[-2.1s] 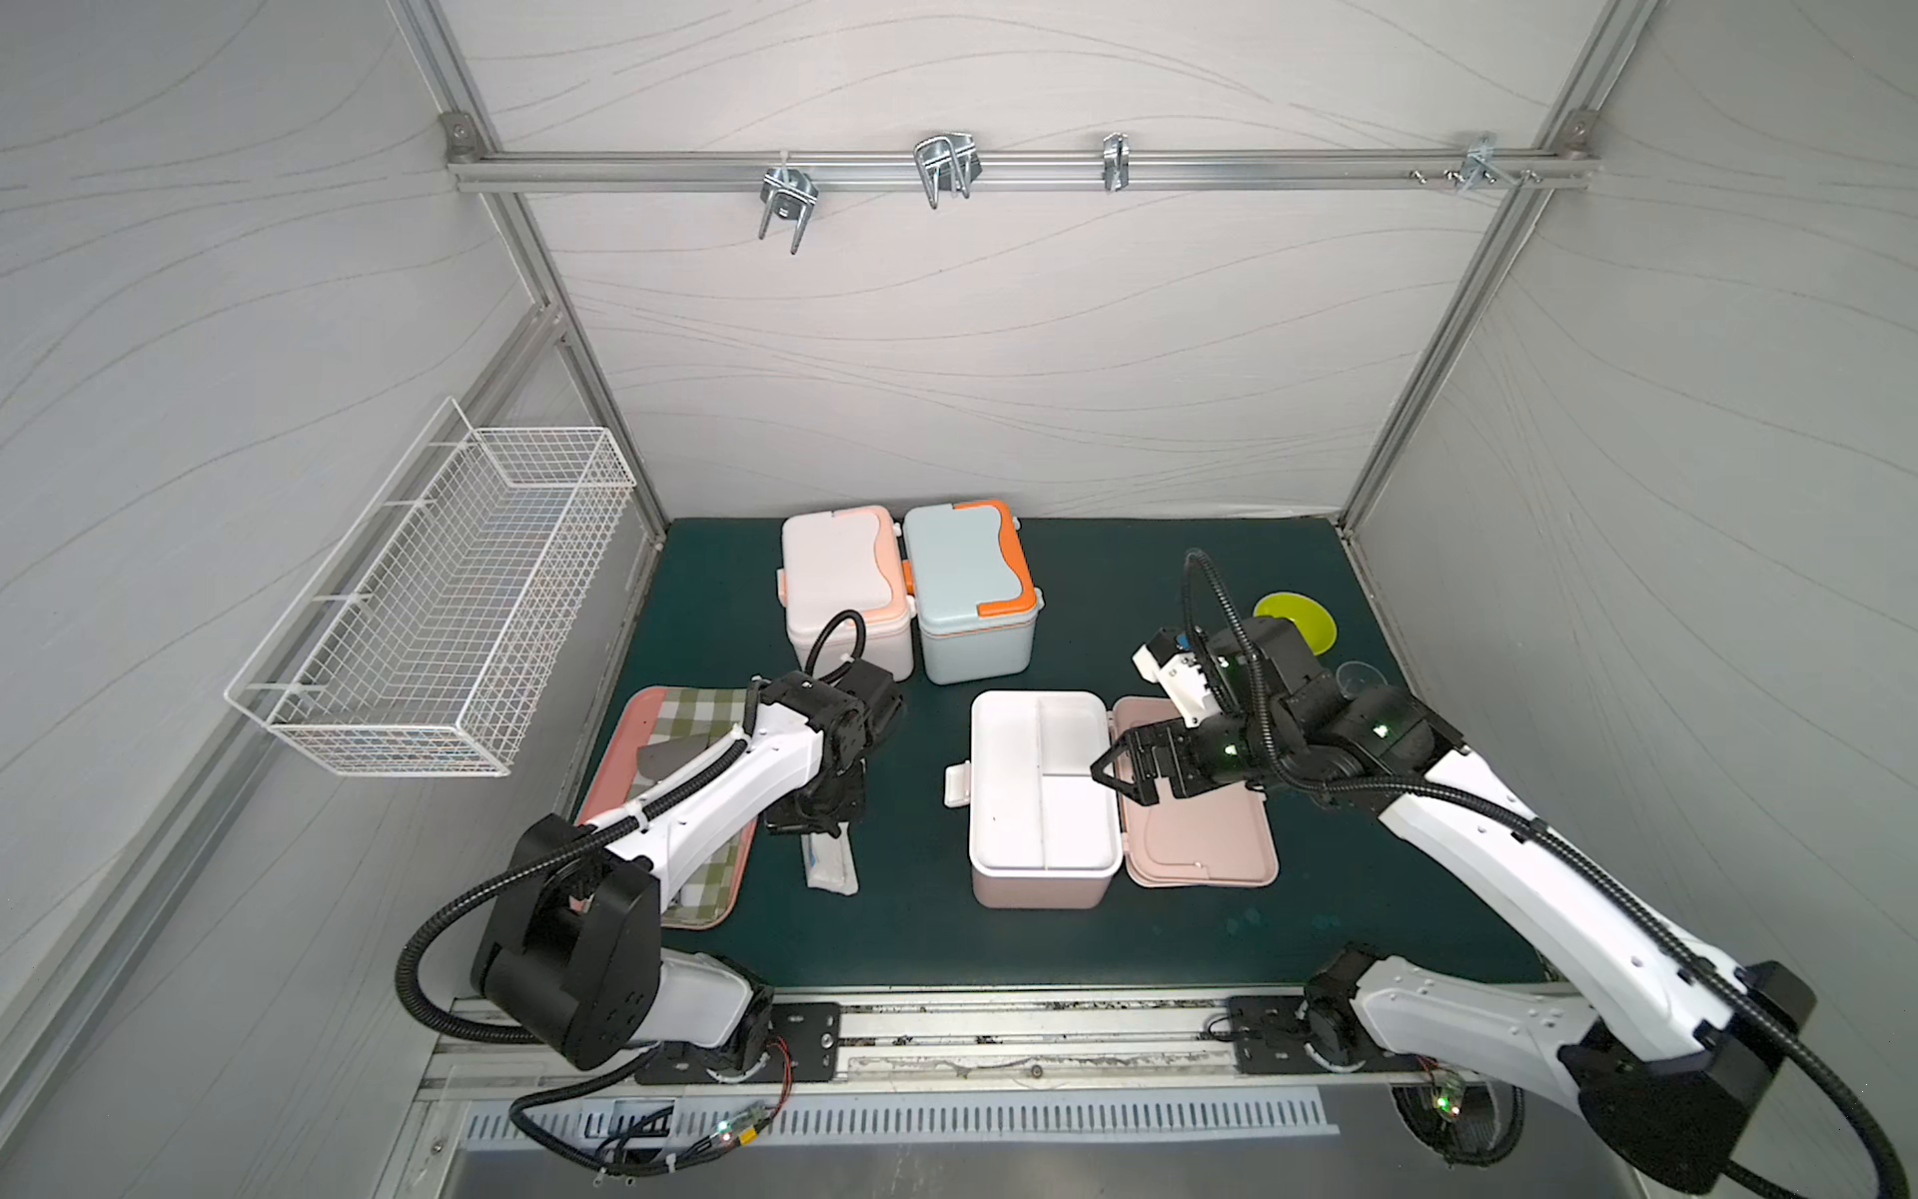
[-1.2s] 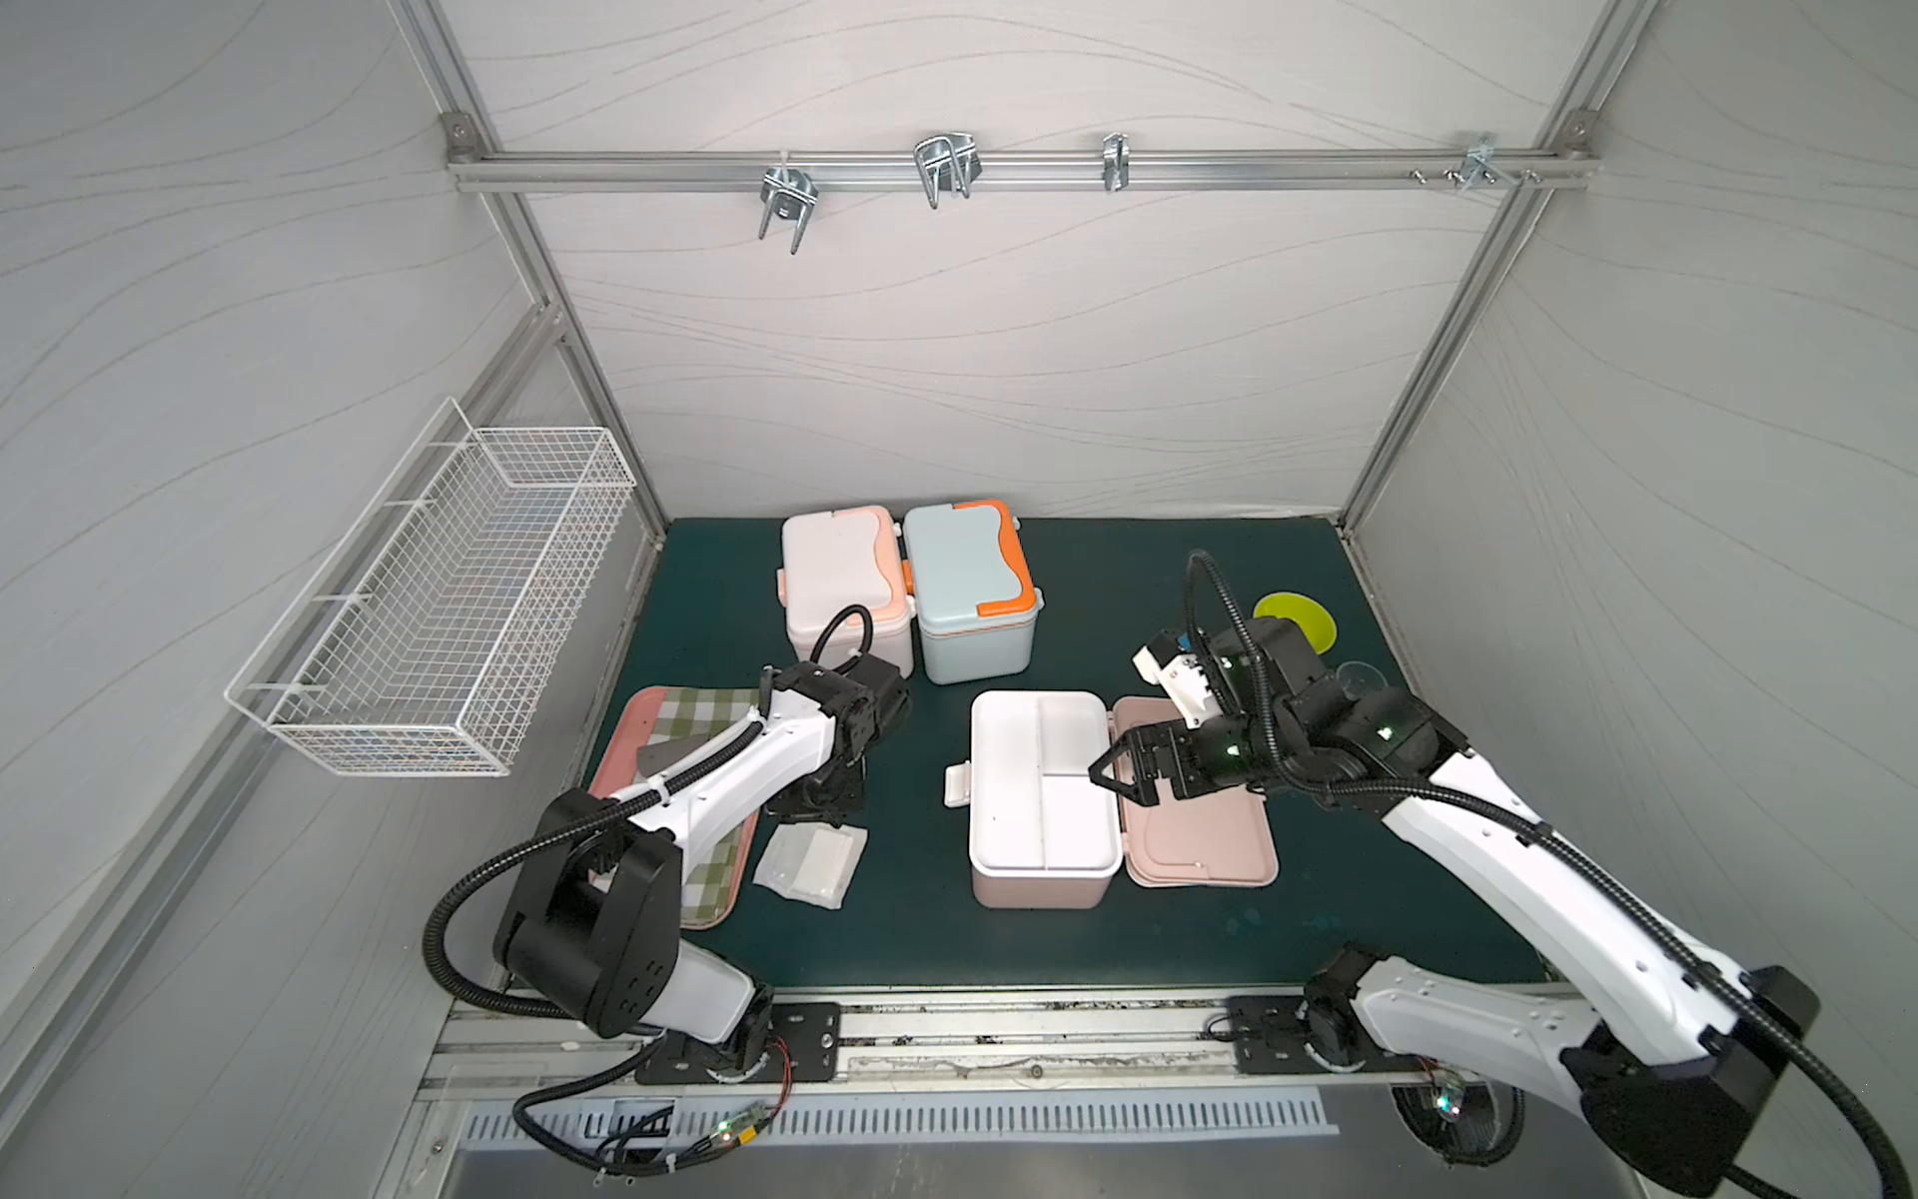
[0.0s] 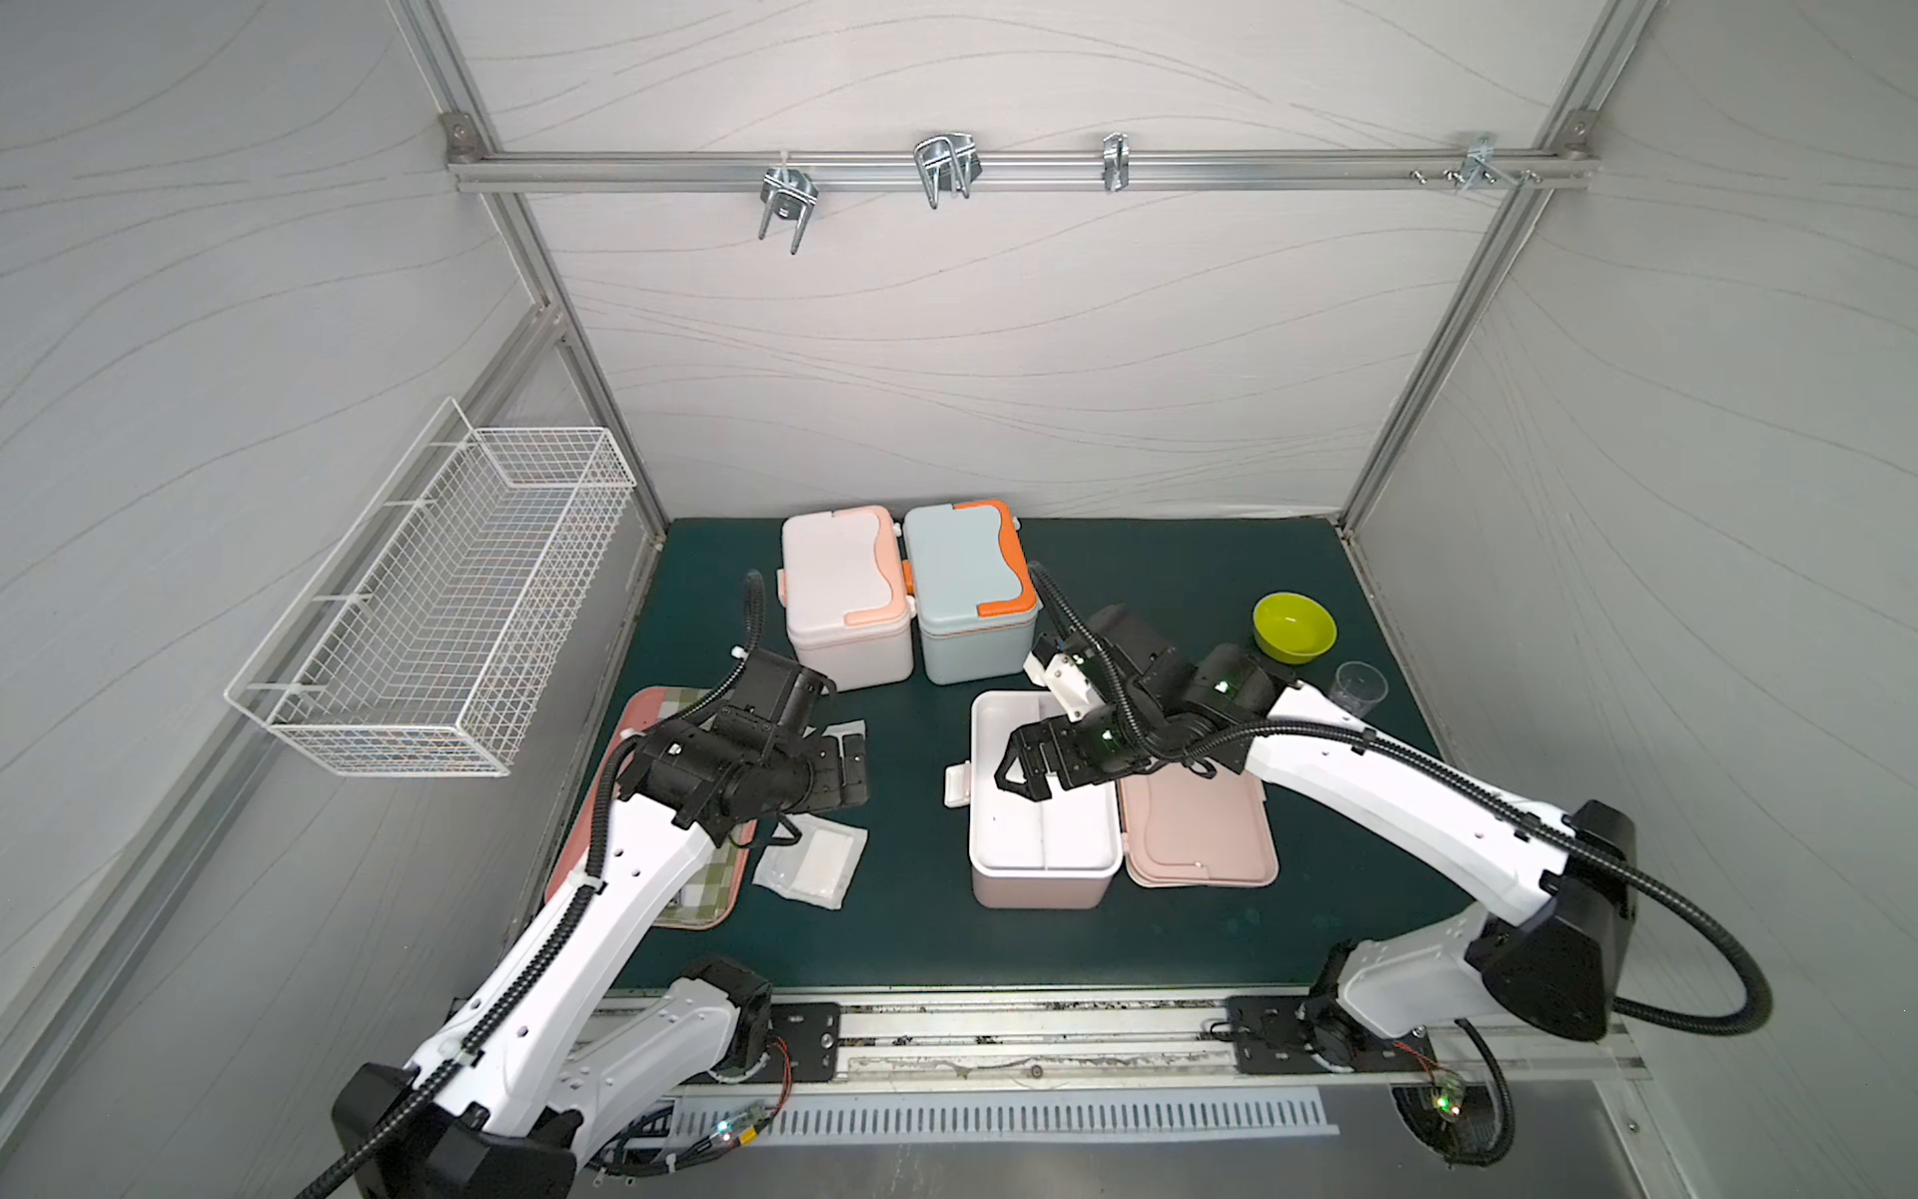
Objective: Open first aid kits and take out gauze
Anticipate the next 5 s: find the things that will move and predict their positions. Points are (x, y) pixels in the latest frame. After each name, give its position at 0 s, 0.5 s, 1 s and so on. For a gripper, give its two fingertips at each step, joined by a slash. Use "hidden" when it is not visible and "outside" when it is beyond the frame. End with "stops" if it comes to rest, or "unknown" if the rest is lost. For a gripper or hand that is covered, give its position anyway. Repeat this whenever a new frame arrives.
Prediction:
white divided tray: (1043, 782) (1043, 782) (1043, 782) (1043, 782) (1046, 782) (1059, 778) (1075, 770) (1155, 761) (1281, 776) (1253, 770) (1118, 749)
left gripper: (866, 800)/(863, 737) (884, 779)/(881, 740) (908, 770)/(902, 743) (918, 770)/(911, 746) (924, 775)/(915, 750) (930, 781)/(921, 754) (930, 788)/(923, 761) (908, 797)/(908, 773) (896, 797)/(896, 773) (905, 776)/(905, 755) (911, 782)/(908, 758)
right gripper: (998, 782)/(1013, 743) (1025, 788)/(1019, 743) (1031, 773)/(1019, 728) (1024, 765)/(1014, 729) (1023, 761)/(1017, 735) (1025, 757)/(1019, 736) (1043, 753)/(1036, 730) (1142, 754)/(1134, 725) (1279, 745)/(1273, 723) (1241, 734)/(1235, 713) (1106, 737)/(1097, 710)

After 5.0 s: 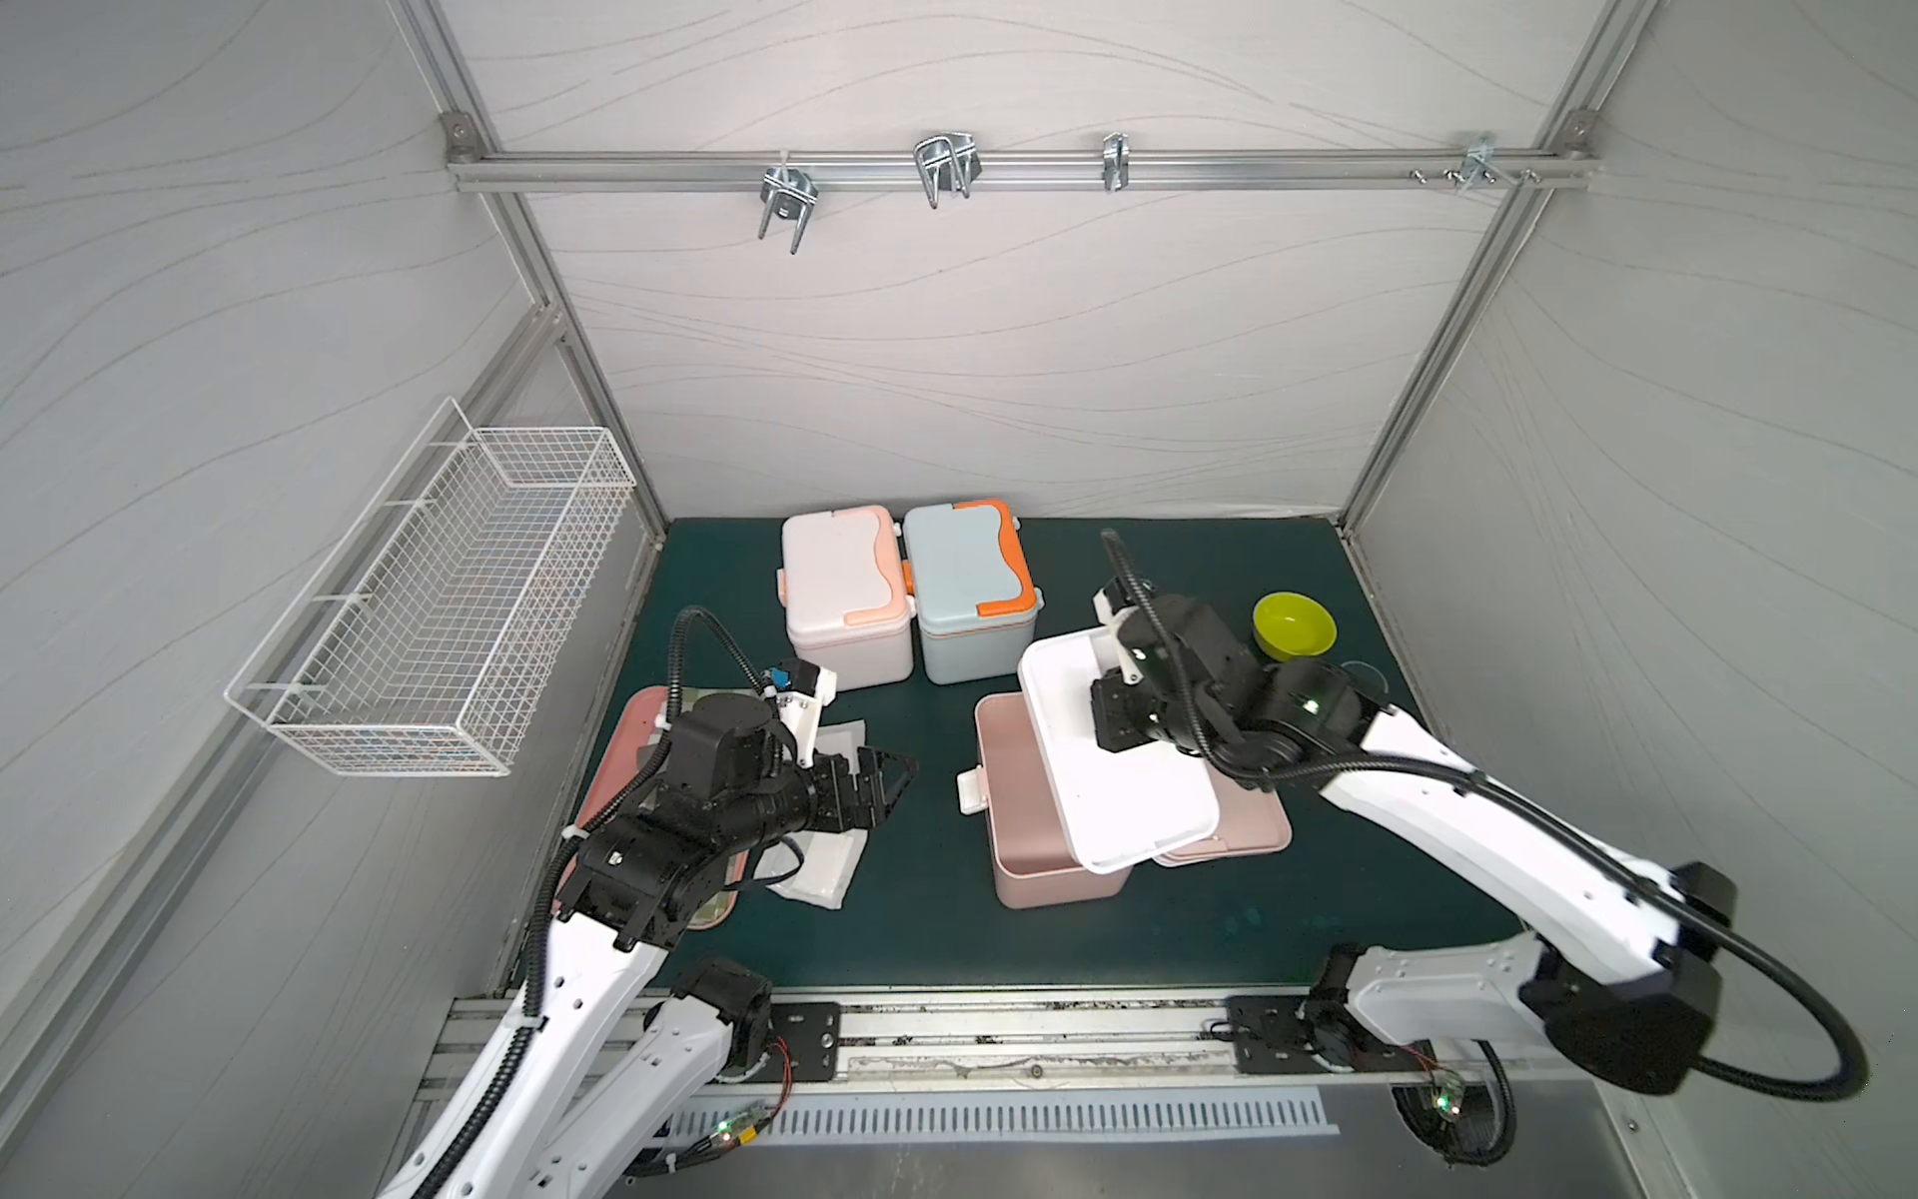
white divided tray: (1118, 749) (1065, 755) (1058, 769) stops
left gripper: (911, 782)/(908, 758) (914, 783)/(911, 759) (914, 785)/(911, 761) (914, 785)/(911, 761) (914, 785)/(911, 761) (915, 785)/(912, 761) (918, 781)/(915, 759) (922, 778)/(918, 756) (945, 786)/(941, 764) (1008, 816)/(1000, 791) (1052, 829)/(1043, 802)
right gripper: (1106, 737)/(1097, 710) (1034, 728)/(1029, 707) (1025, 739)/(1019, 718) (1025, 745)/(1019, 724) (1025, 750)/(1018, 726) (1040, 752)/(1032, 722) (1117, 748)/(1110, 720) (1193, 745)/(1189, 717) (1231, 745)/(1228, 722) (1219, 745)/(1216, 727) (1207, 741)/(1204, 726)

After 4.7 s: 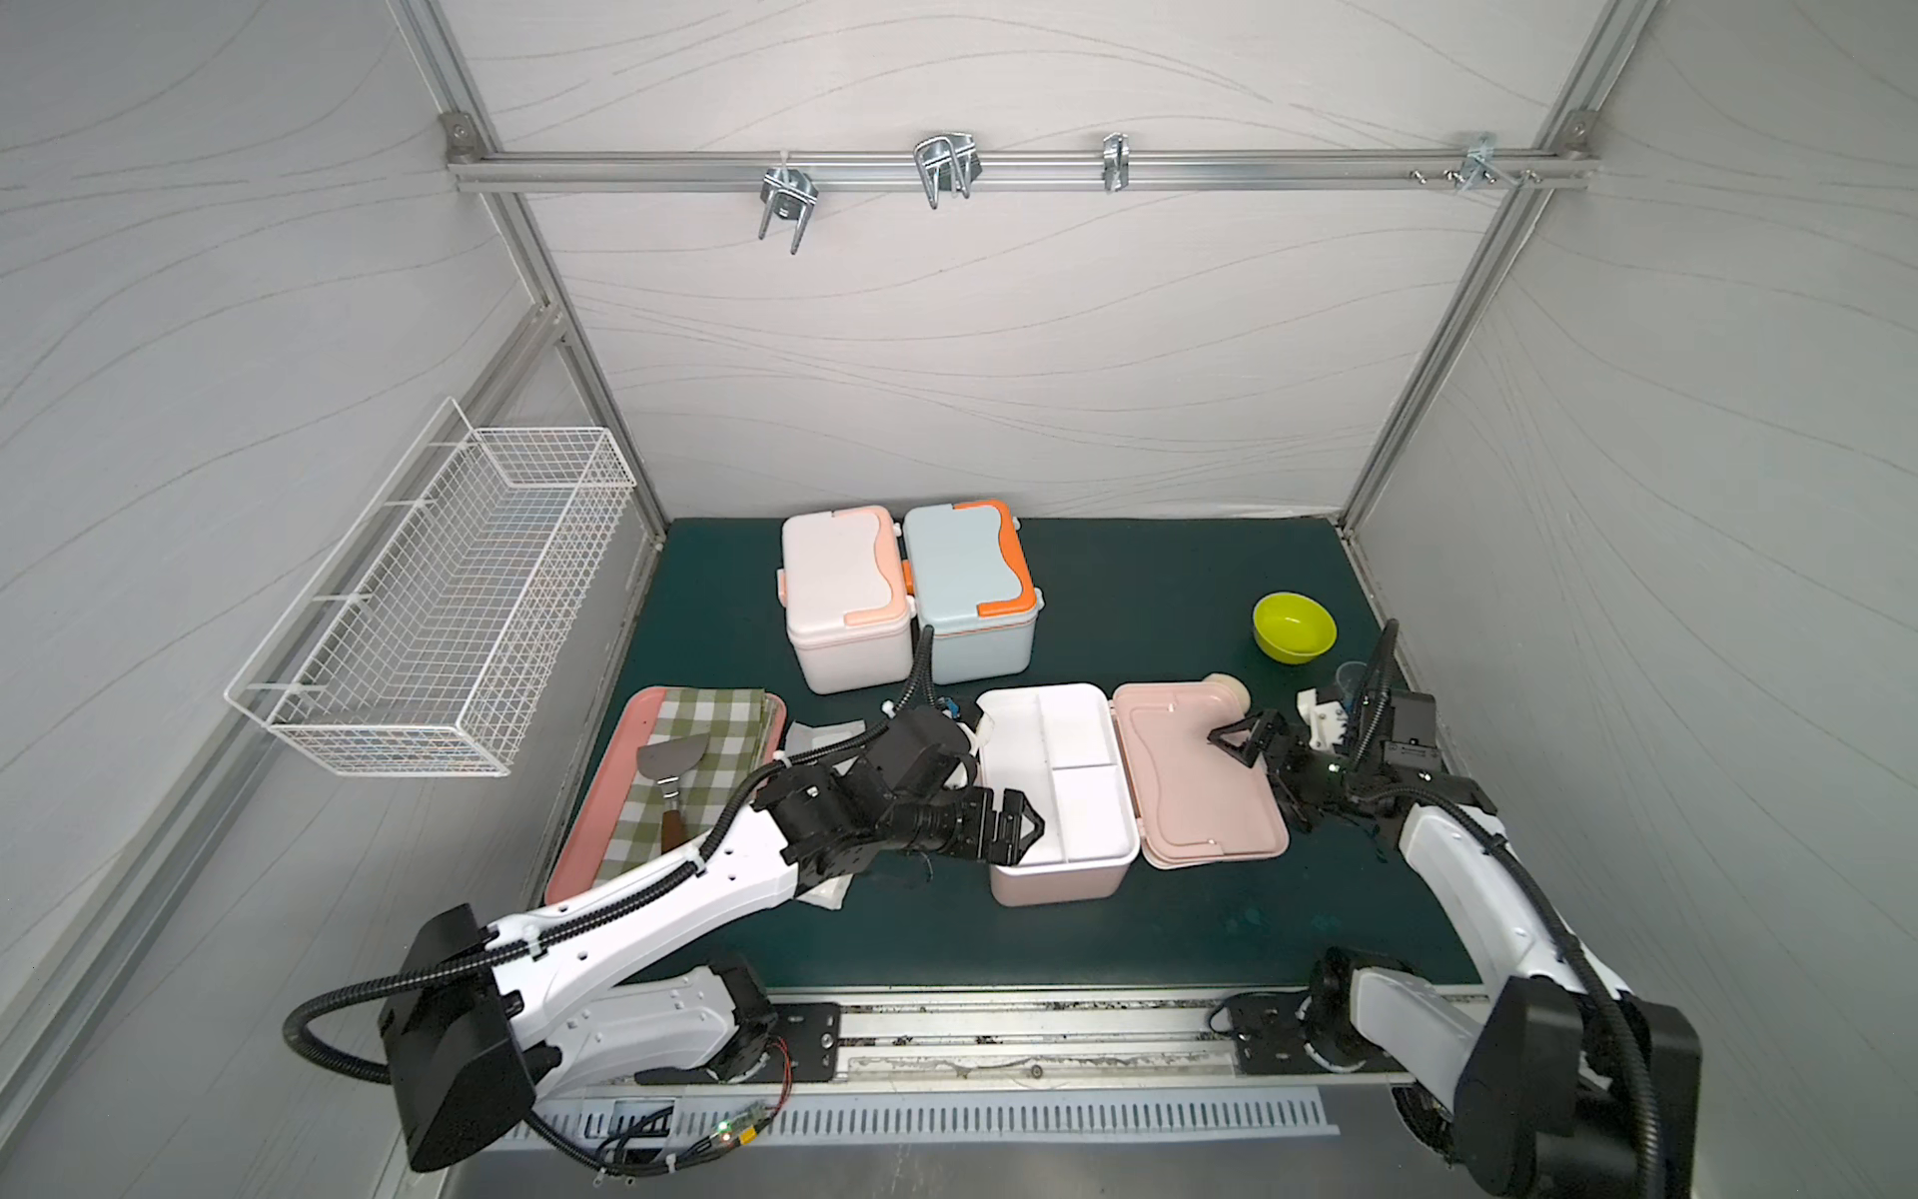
left gripper: (1043, 833)/(1034, 806) (1057, 826)/(1048, 800) (1067, 823)/(1058, 799) (1077, 820)/(1068, 798) (1053, 818)/(1044, 797) (1009, 824)/(1004, 801) (985, 802)/(976, 777) (992, 771)/(977, 746) (1019, 763)/(1005, 745) (1042, 757)/(1030, 745) (1042, 762)/(1030, 750)
right gripper: (1214, 743)/(1211, 728) (1200, 738)/(1198, 723) (1183, 730)/(1183, 713) (1166, 721)/(1168, 704) (1130, 734)/(1135, 716) (1099, 750)/(1109, 732) (1074, 776)/(1075, 746) (1071, 802)/(1056, 755) (1095, 799)/(1083, 755) (1105, 791)/(1104, 756) (1092, 788)/(1098, 758)

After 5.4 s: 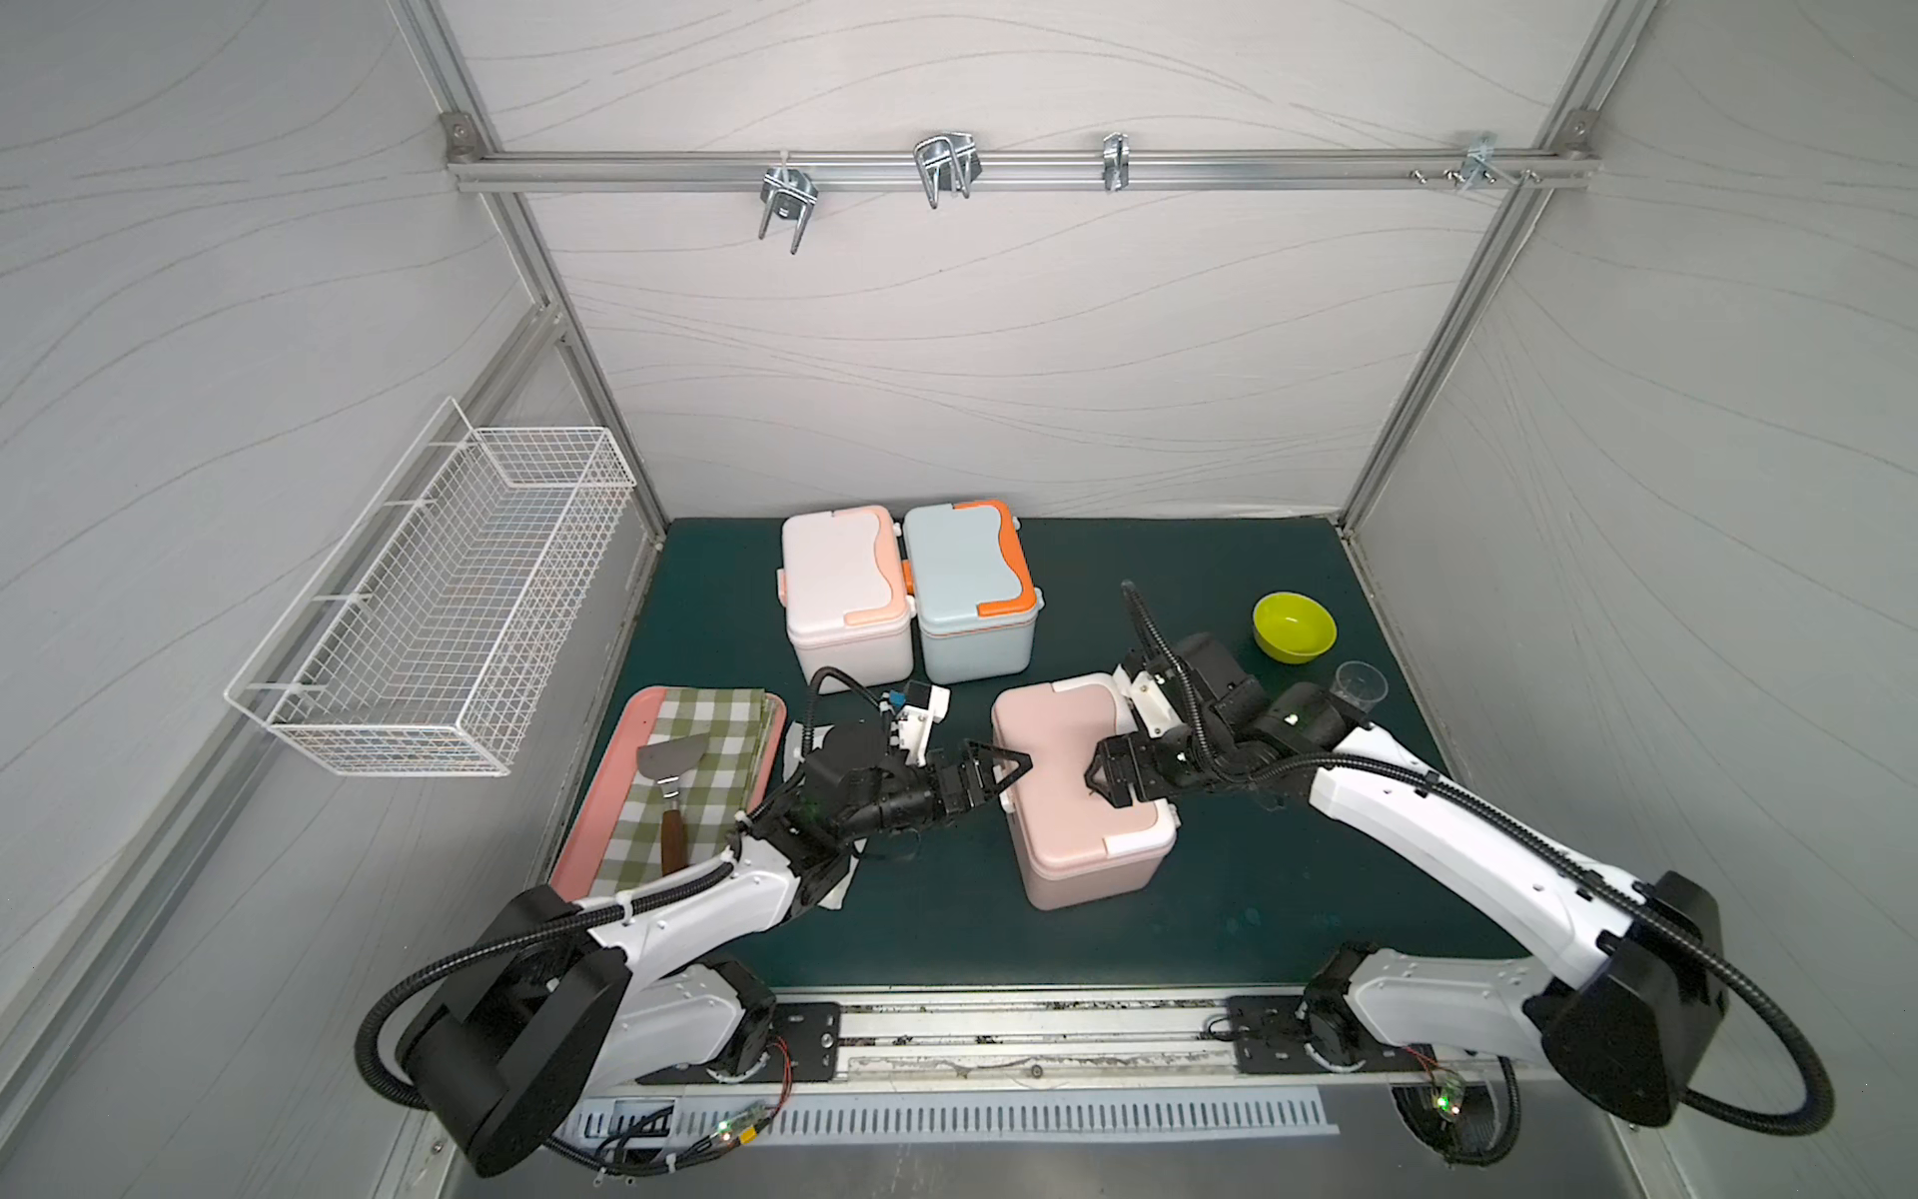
pink first aid kit: (1082, 791) (1082, 791) (1083, 791) (1082, 793) (1079, 794) (1079, 794) (1075, 796) (1071, 797) (1070, 797) (1109, 793) (1171, 791)
left gripper: (1031, 764)/(1019, 752) (1025, 771)/(1013, 759) (1027, 772)/(1015, 760) (1027, 769)/(1015, 757) (1017, 778)/(1005, 766) (989, 791)/(975, 772) (986, 807)/(973, 782) (996, 806)/(986, 780) (1008, 796)/(999, 773) (1070, 785)/(1059, 763) (1143, 782)/(1131, 758)
right gripper: (1088, 785)/(1094, 755) (1088, 785)/(1094, 755) (1089, 785)/(1095, 755) (1087, 783)/(1093, 753) (1081, 779)/(1087, 749) (1085, 782)/(1091, 752) (1098, 789)/(1106, 761) (1099, 797)/(1108, 768) (1100, 799)/(1109, 769) (1142, 781)/(1149, 754) (1192, 763)/(1199, 740)

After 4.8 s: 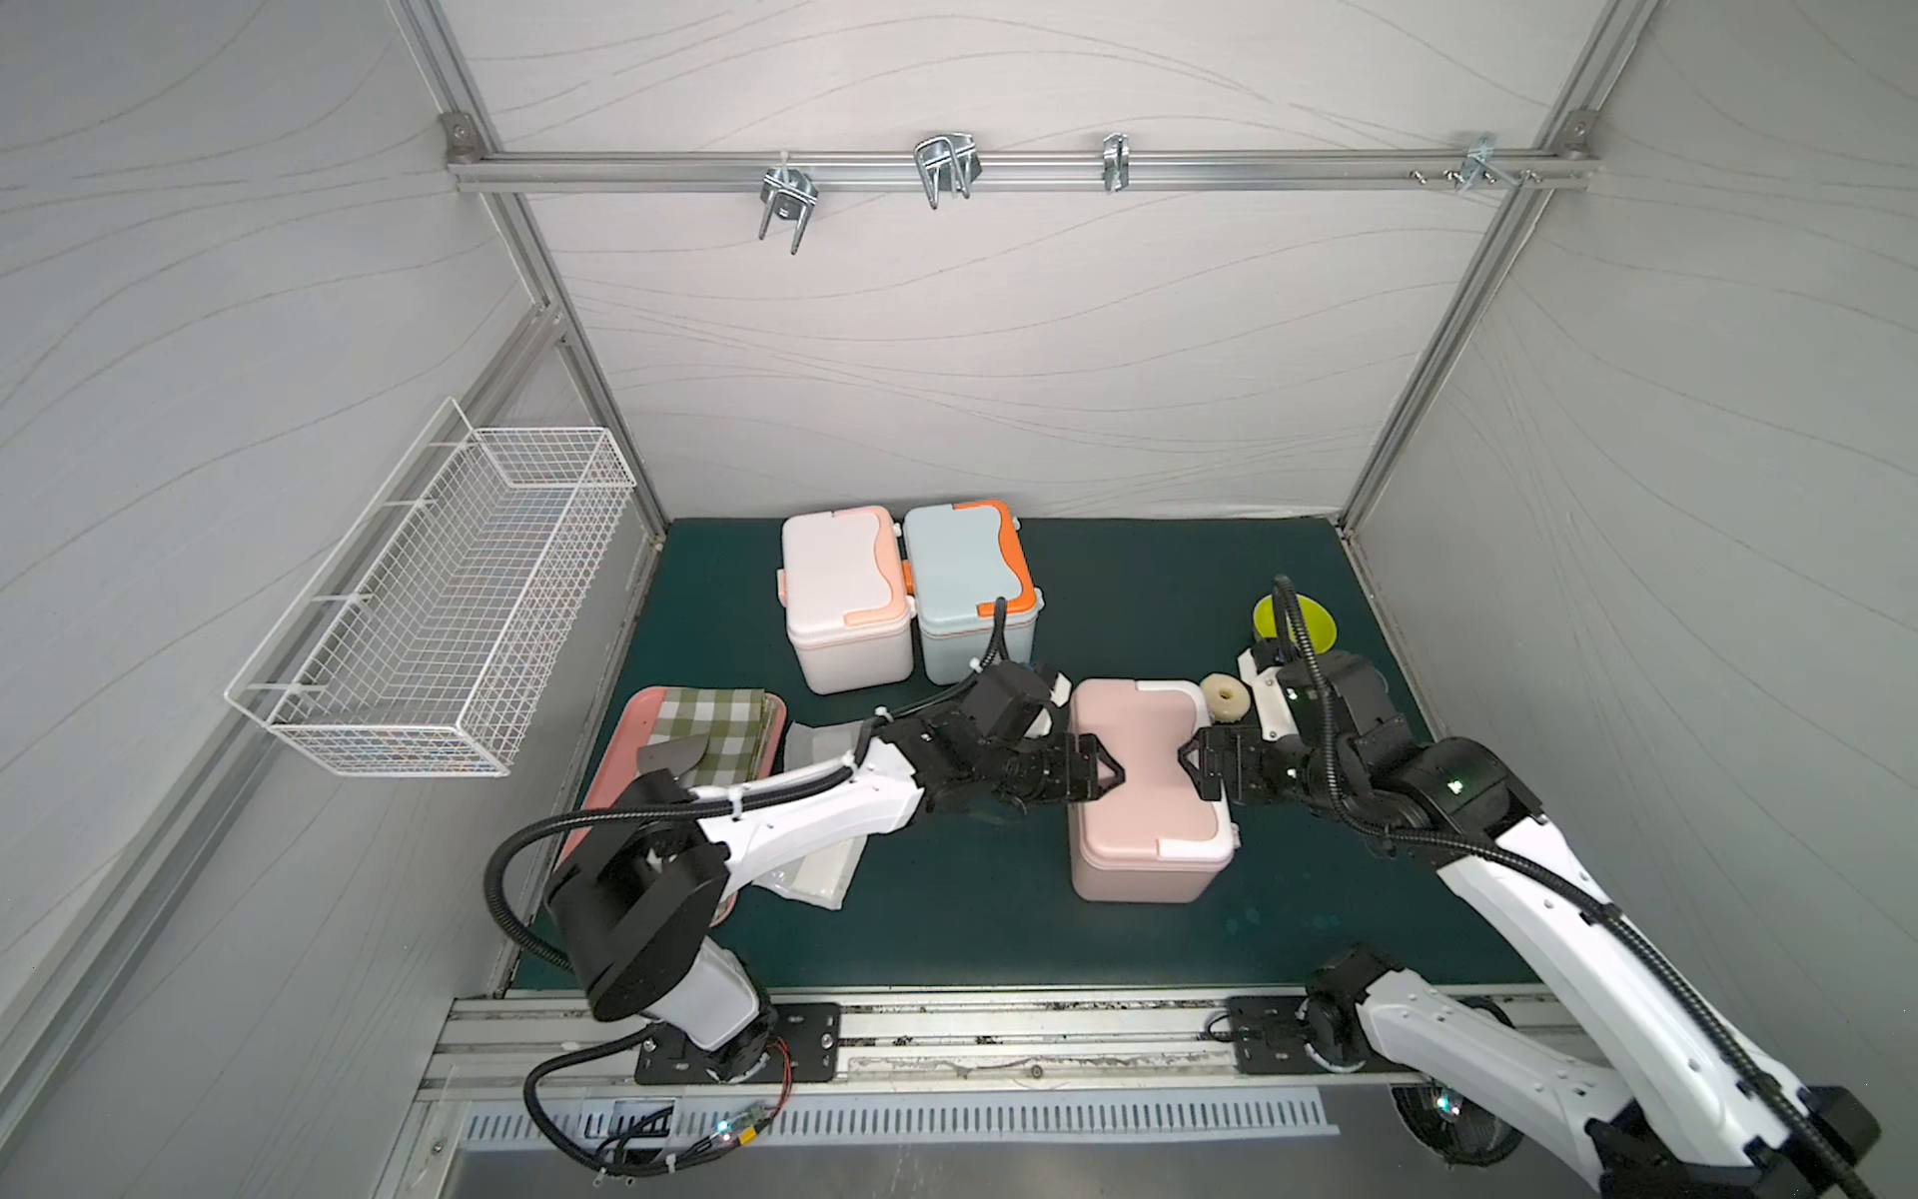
pink first aid kit: (1148, 788) (1205, 794) (1205, 794) (1217, 794) (1259, 791) (1328, 783) (1379, 779) stops
left gripper: (1124, 779)/(1112, 755) (1172, 785)/(1160, 761) (1028, 782)/(1022, 755) (961, 796)/(955, 763) (961, 805)/(963, 770) (965, 806)/(969, 770) (966, 764)/(967, 726) (968, 656)/(959, 614) (962, 573)/(950, 531) (974, 555)/(965, 516) (987, 562)/(978, 523)
right gripper: (1181, 764)/(1187, 740) (1208, 761)/(1217, 740) (1127, 812)/(1142, 791) (1063, 864)/(1055, 817) (1100, 837)/(1096, 770) (1162, 791)/(1167, 733) (1178, 743)/(1187, 700) (1112, 683)/(1121, 659) (1049, 599)/(1061, 582) (1040, 555)/(1055, 537) (1038, 558)/(1053, 540)

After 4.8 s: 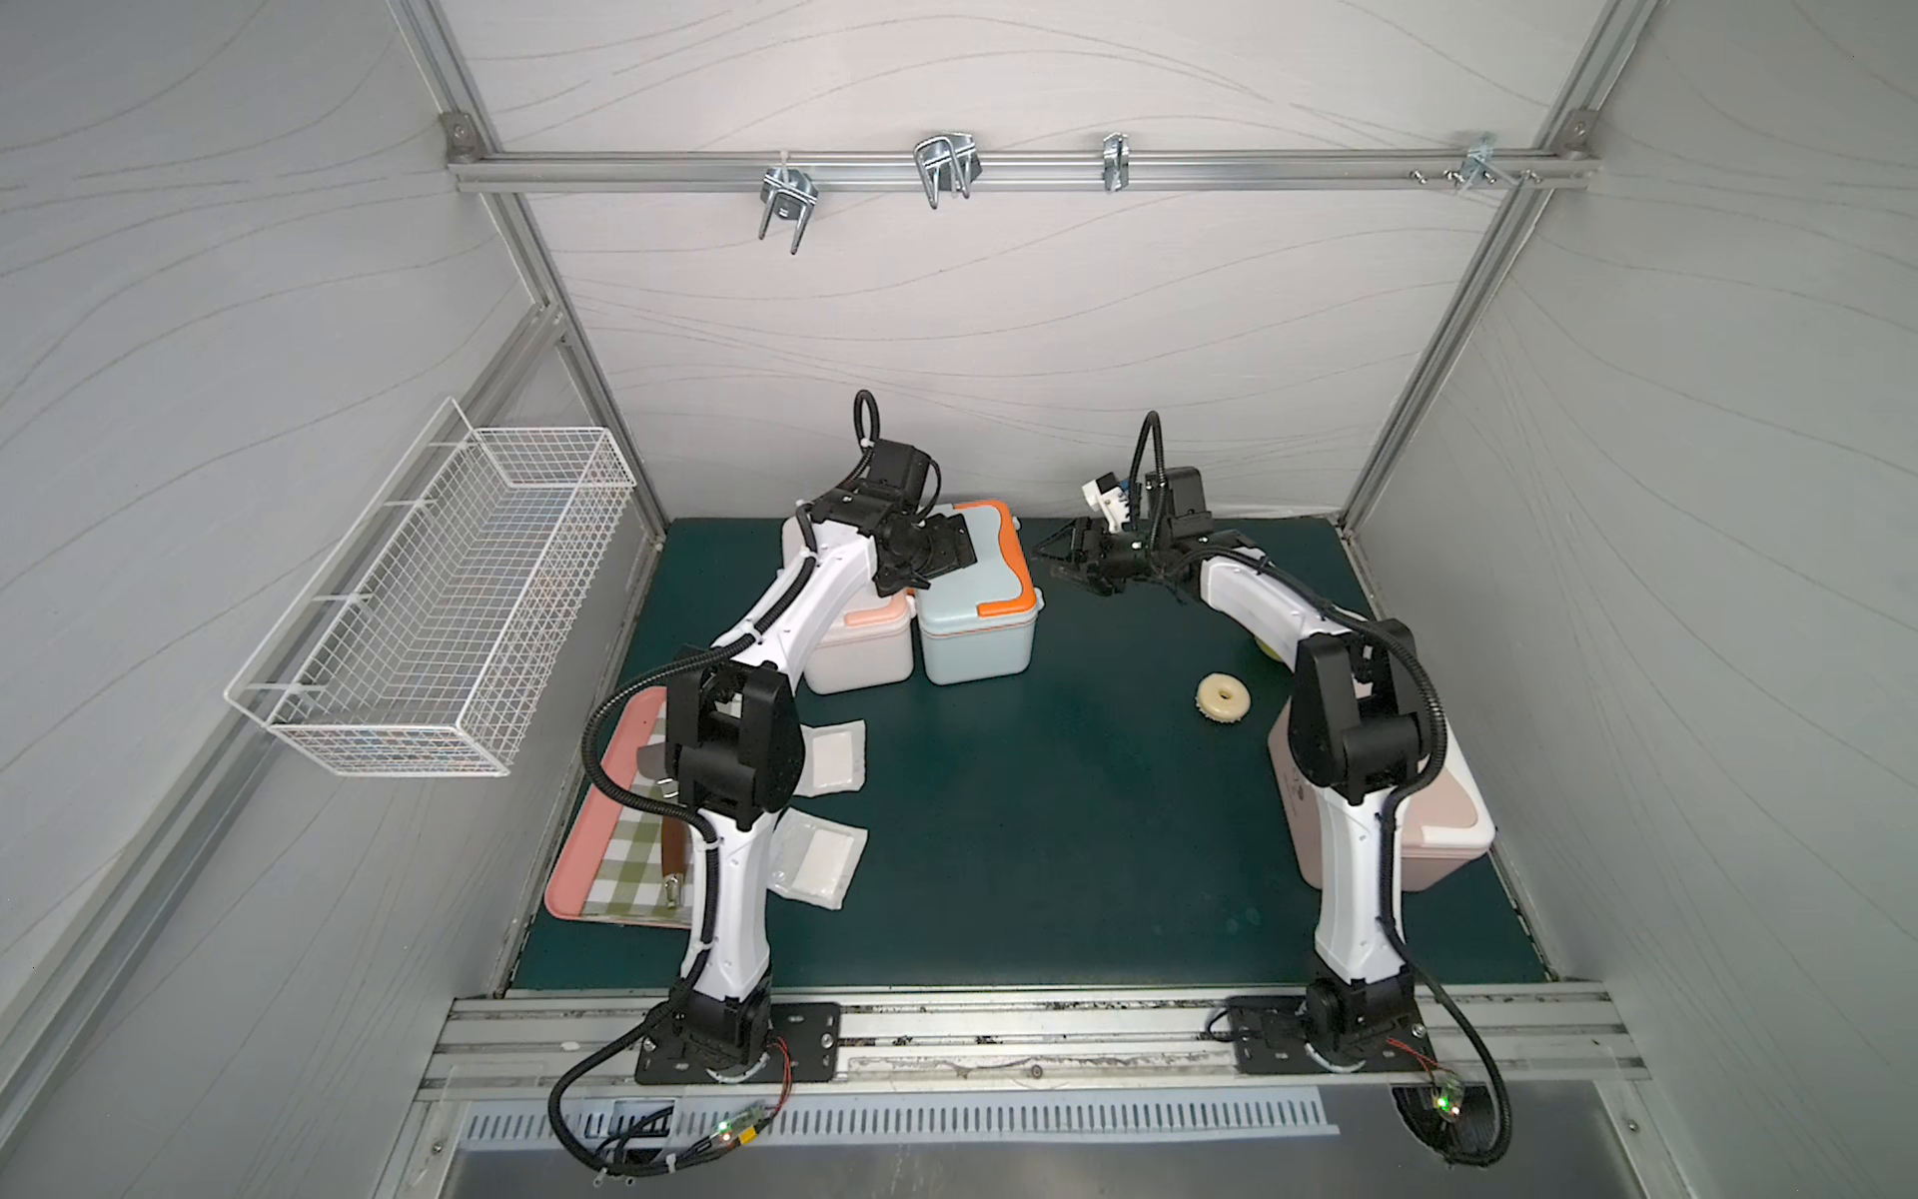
blue first aid kit with orange handle: (971, 591) (998, 591) (1028, 620) (1052, 644) (1052, 646) (1055, 659) (1083, 707) (1094, 725) stops
left gripper: (974, 561)/(965, 522) (1007, 564)/(998, 525) (1034, 617)/(1026, 576) (1048, 653)/(1041, 611) (1026, 634)/(1017, 595) (1061, 677)/(1052, 638) (1117, 789)/(1120, 758) (1112, 814)/(1115, 783) (1074, 766)/(1069, 731) (1097, 767)/(1091, 731) (1112, 795)/(1108, 761)
right gripper: (1037, 555)/(1052, 537) (1040, 564)/(1055, 546) (1067, 612)/(1082, 592) (1088, 643)/(1103, 622) (1088, 620)/(1103, 599) (1079, 659)/(1094, 638) (1120, 762)/(1128, 737) (1152, 787)/(1160, 762) (1147, 733)/(1157, 711) (1118, 713)/(1133, 692) (1133, 726)/(1148, 705)

